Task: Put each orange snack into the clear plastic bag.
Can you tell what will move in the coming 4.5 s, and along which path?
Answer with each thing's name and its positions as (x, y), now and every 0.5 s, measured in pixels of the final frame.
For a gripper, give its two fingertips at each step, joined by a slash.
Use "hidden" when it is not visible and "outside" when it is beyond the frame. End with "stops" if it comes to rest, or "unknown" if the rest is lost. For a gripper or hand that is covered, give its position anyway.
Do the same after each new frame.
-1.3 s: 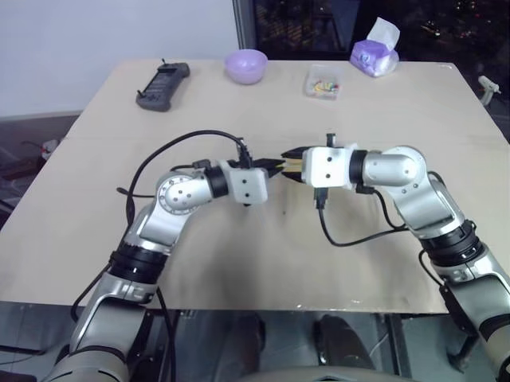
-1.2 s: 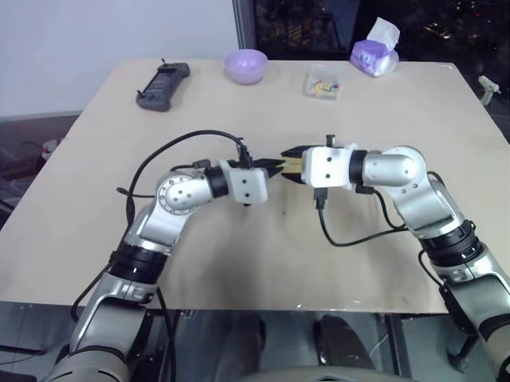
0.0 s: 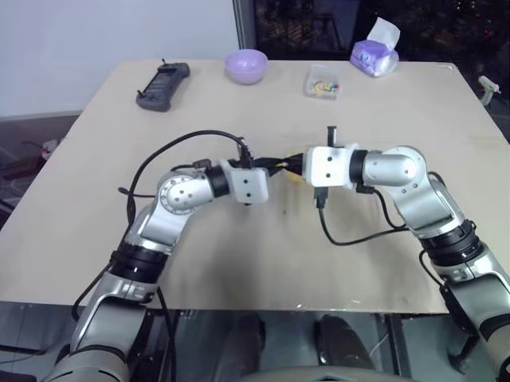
clear plastic bag with yellow zip: (306, 166) (308, 159) (306, 155) (300, 152) (298, 150) (299, 149) (298, 150) (298, 152) (304, 156) (303, 174)
round orange bun snack: (304, 166) (304, 162) (304, 160) (296, 158) (291, 158) (291, 156) (291, 157) (295, 156) (310, 154) (312, 171)
left gripper: (285, 161)/(284, 166) (283, 146)/(282, 153) (278, 138)/(277, 145) (269, 129)/(268, 136) (268, 123)/(267, 131) (272, 119)/(271, 126) (272, 122)/(271, 129) (273, 128)/(271, 135) (278, 159)/(277, 165) (273, 200)/(272, 206)
right gripper: (282, 161)/(283, 166) (305, 148)/(305, 154) (332, 136)/(332, 143) (352, 130)/(351, 136) (360, 128)/(359, 135) (369, 126)/(360, 147) (341, 130)/(333, 147) (336, 140)/(334, 145) (348, 157)/(346, 162) (347, 185)/(345, 190)

